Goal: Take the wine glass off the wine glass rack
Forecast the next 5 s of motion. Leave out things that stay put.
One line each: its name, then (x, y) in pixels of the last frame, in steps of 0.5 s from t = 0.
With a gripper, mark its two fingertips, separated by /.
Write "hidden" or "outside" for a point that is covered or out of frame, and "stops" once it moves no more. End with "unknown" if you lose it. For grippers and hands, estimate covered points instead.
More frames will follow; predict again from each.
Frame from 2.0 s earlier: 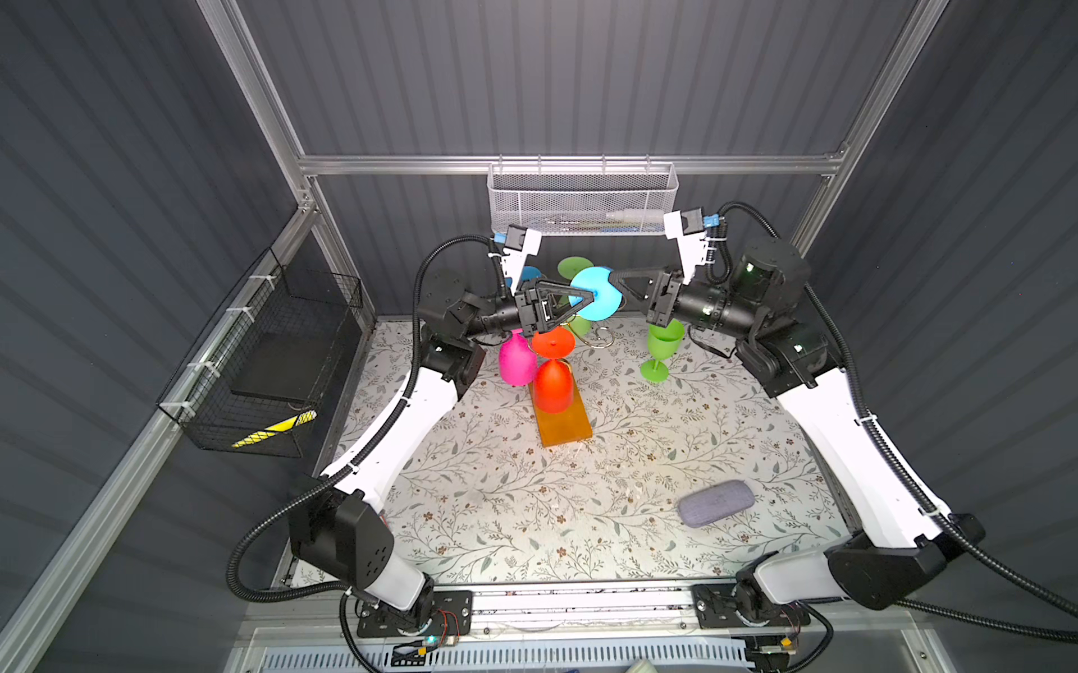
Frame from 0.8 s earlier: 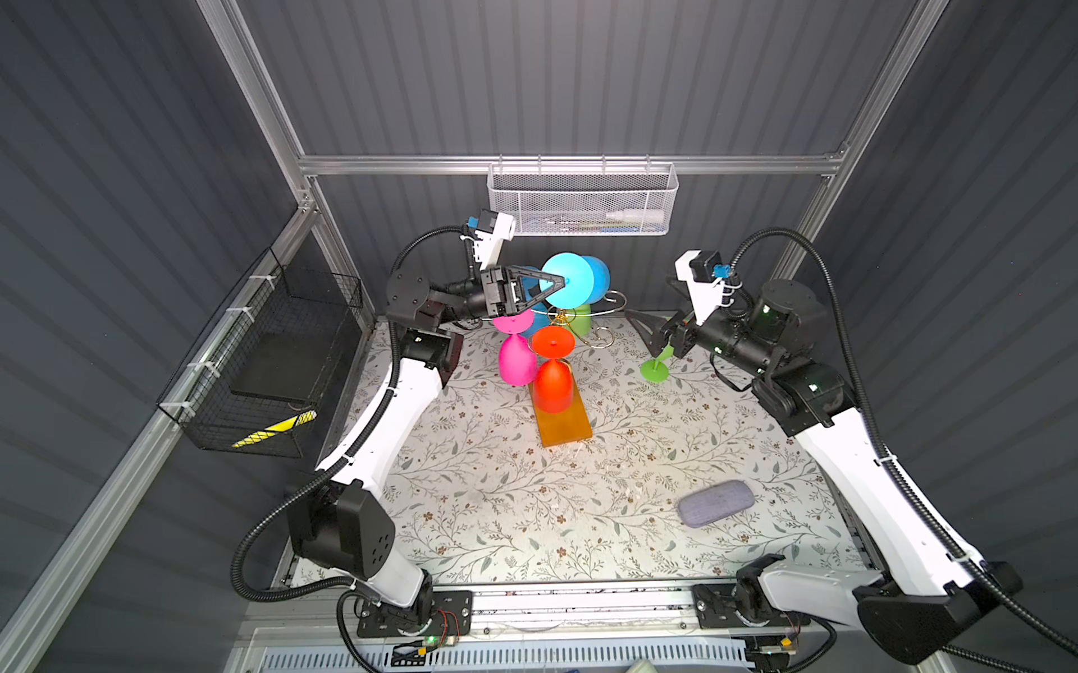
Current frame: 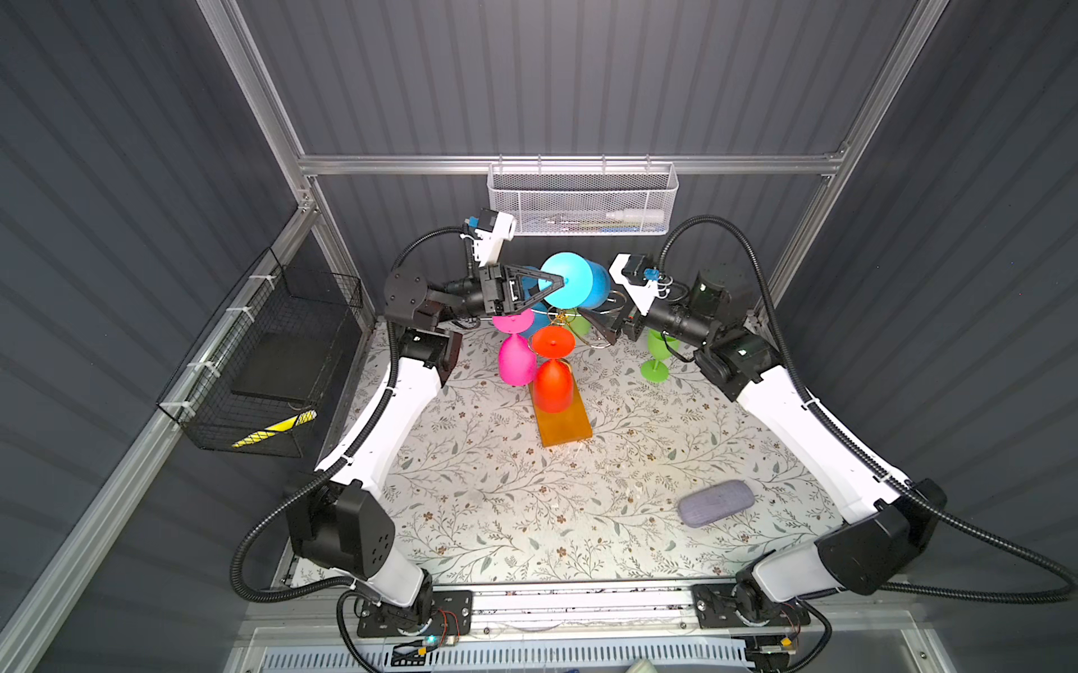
blue wine glass: (576, 281) (576, 282) (576, 282) (577, 282) (582, 281) (593, 277) (621, 268) (618, 293) (615, 301) (610, 308) (606, 310)
robot's left gripper: (562, 282)/(561, 282) (560, 282)/(560, 282) (560, 280)/(559, 280) (560, 280)/(559, 280) (559, 277)/(558, 276) (556, 278)/(554, 279) (515, 262)/(537, 280) (548, 275)/(566, 301) (555, 270)/(571, 295) (566, 266)/(581, 292) (574, 272)/(582, 284)
robot's right gripper: (578, 310)/(605, 262) (560, 304)/(584, 256) (561, 305)/(584, 264) (563, 308)/(591, 261) (565, 306)/(588, 267) (582, 314)/(607, 283) (608, 312)/(638, 286) (611, 335)/(639, 312) (609, 344)/(637, 322) (603, 350)/(630, 327) (602, 352)/(628, 329)

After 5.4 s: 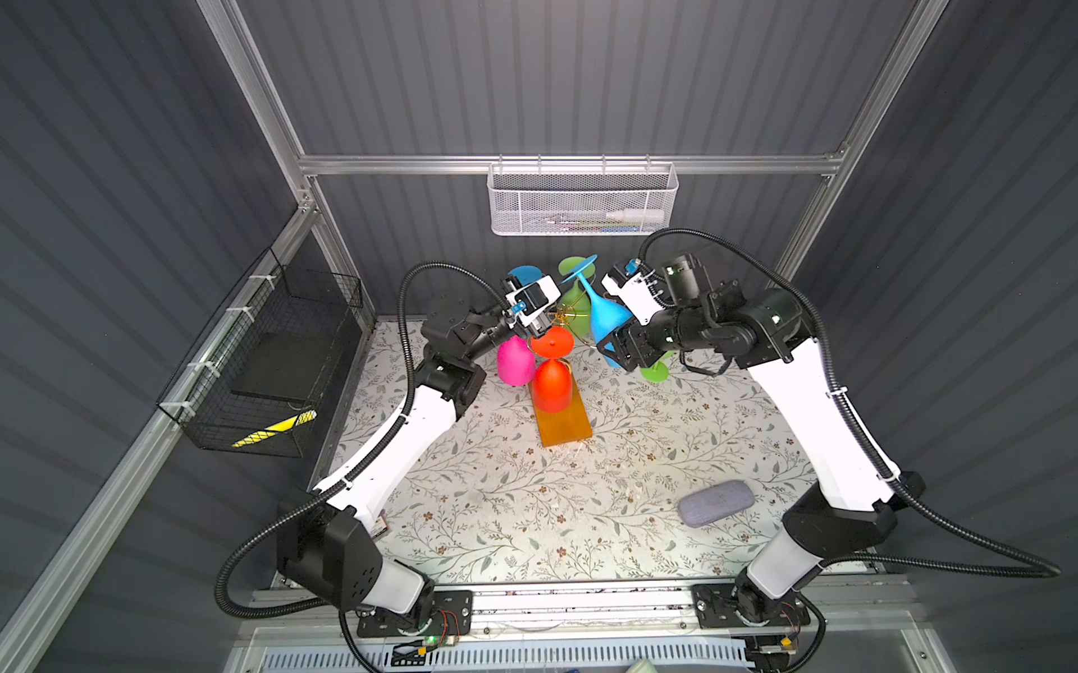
blue wine glass: (605, 311) (606, 305) (596, 299) (594, 299) (591, 298) (591, 298) (598, 287) (689, 283) (707, 344) (709, 390) (704, 372)
robot's left gripper: (575, 276)/(576, 277) (561, 279)/(562, 280) (536, 276)/(537, 277) (531, 280)/(533, 280) (531, 281)/(533, 281) (531, 281)/(532, 282) (513, 275)/(545, 292) (449, 282)/(505, 299) (413, 322)/(470, 327) (388, 330)/(445, 328) (389, 333)/(446, 332)
robot's right gripper: (598, 349)/(626, 326) (597, 348)/(634, 319) (646, 328)/(673, 308) (652, 311)/(666, 305) (624, 310)/(634, 307) (619, 301)/(621, 300) (625, 296)/(626, 296) (725, 293)/(727, 293) (752, 371)/(755, 371) (741, 394)/(744, 394) (731, 370)/(733, 370)

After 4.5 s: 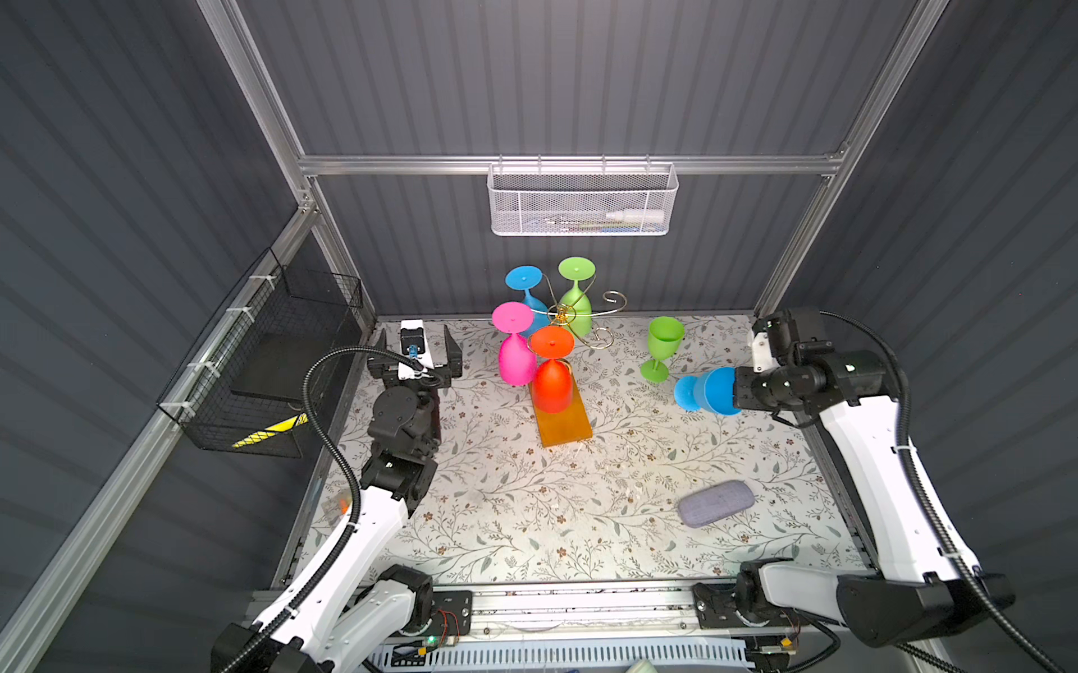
blue wine glass: (709, 390) (704, 372) (702, 365) stops
robot's right gripper: (741, 394)/(744, 394) (731, 370)/(733, 370) (726, 361)/(729, 361) (722, 356)/(724, 357) (720, 351)/(725, 351) (717, 353)/(724, 353) (719, 343)/(726, 344) (710, 329)/(729, 333) (715, 300)/(732, 306) (657, 352)/(670, 356) (601, 364)/(611, 368)

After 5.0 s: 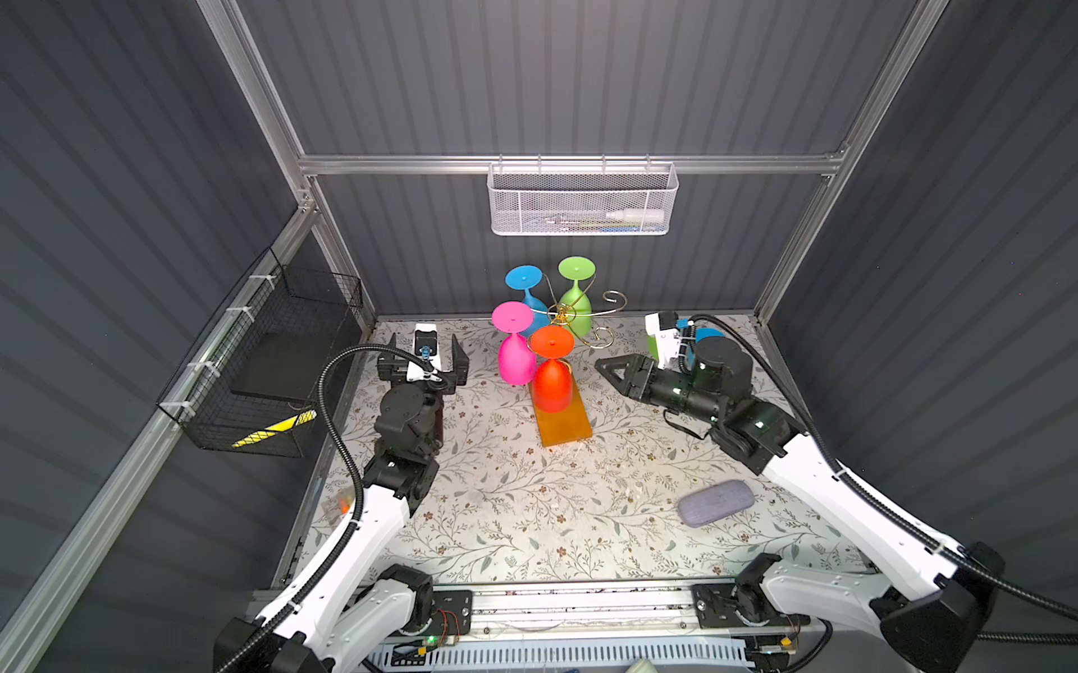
red-orange wine glass: (552, 370) (552, 370) (550, 370) (548, 370) (546, 369) (550, 356) (552, 351) (547, 352) (540, 352) (534, 349) (529, 349)
robot's right gripper: (597, 363)/(607, 367) (571, 346)/(581, 351) (558, 340)/(568, 345) (558, 341)/(568, 347) (555, 342)/(563, 347) (558, 340)/(560, 341) (558, 339)/(559, 339) (553, 334)/(554, 335) (545, 336)/(546, 337) (539, 335)/(540, 336) (532, 336)/(533, 337)

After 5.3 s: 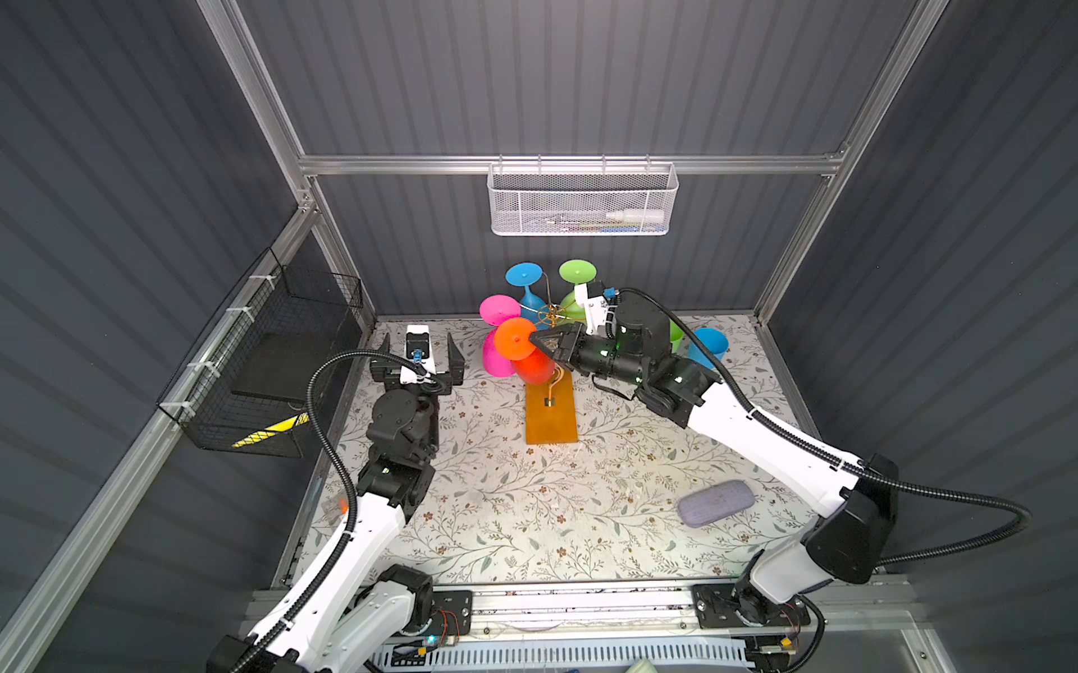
red-orange wine glass: (526, 350) (522, 350) (519, 349) (520, 350) (522, 351) (526, 351) (533, 346) (536, 343) (544, 343) stops
robot's right gripper: (530, 337)/(531, 338) (528, 341)/(529, 342) (522, 336)/(523, 337) (523, 334)/(524, 335) (525, 332)/(526, 333) (531, 332)/(532, 333) (539, 327)/(541, 328) (544, 323)/(545, 324) (554, 323)/(555, 324) (567, 321)/(568, 323) (565, 321)/(566, 322)

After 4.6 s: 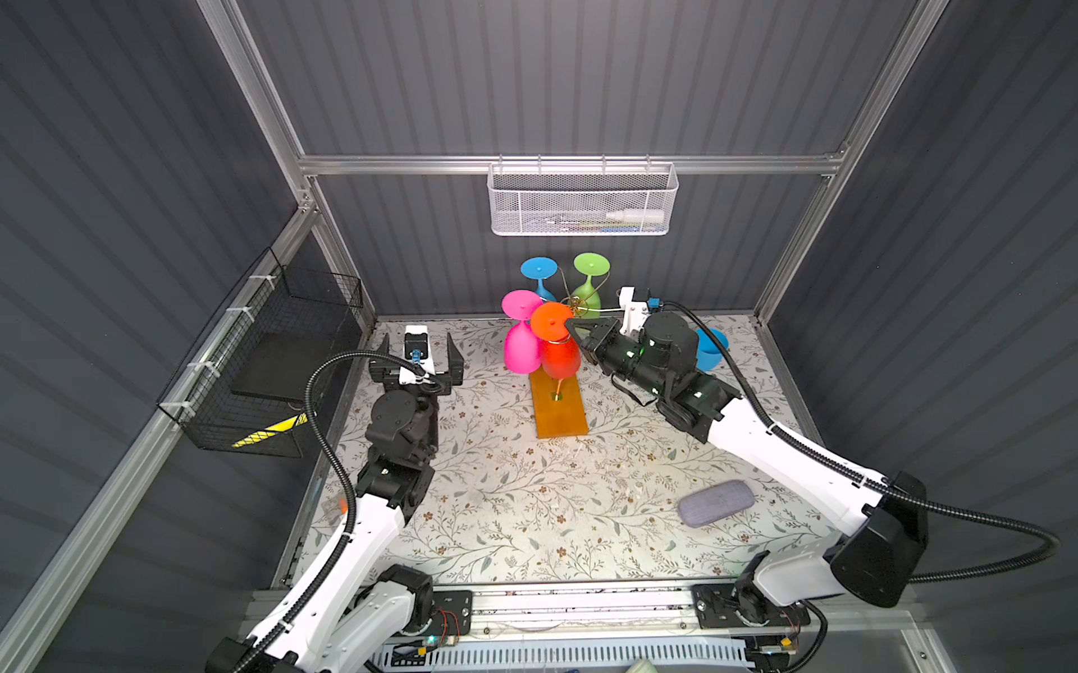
red-orange wine glass: (556, 342) (552, 343) (549, 343) (545, 343) (547, 342) (554, 342) (562, 347) (582, 364) (625, 357) (651, 320) (625, 290)
robot's left gripper: (392, 335)/(448, 336) (392, 335)/(448, 336) (392, 335)/(448, 336) (392, 336)/(448, 336) (392, 336)/(449, 336) (392, 336)/(449, 337) (392, 336)/(449, 337) (391, 336)/(447, 336) (394, 314)/(444, 312) (484, 290)/(515, 302) (510, 276)/(518, 287)
robot's right gripper: (567, 321)/(568, 323) (563, 321)/(564, 322) (559, 322)/(559, 324) (550, 321)/(551, 322) (552, 321)/(553, 323) (562, 321)/(563, 323) (572, 327)/(573, 329) (582, 353)/(583, 354) (638, 358)/(640, 359) (669, 320)/(670, 320) (633, 295)/(635, 294)

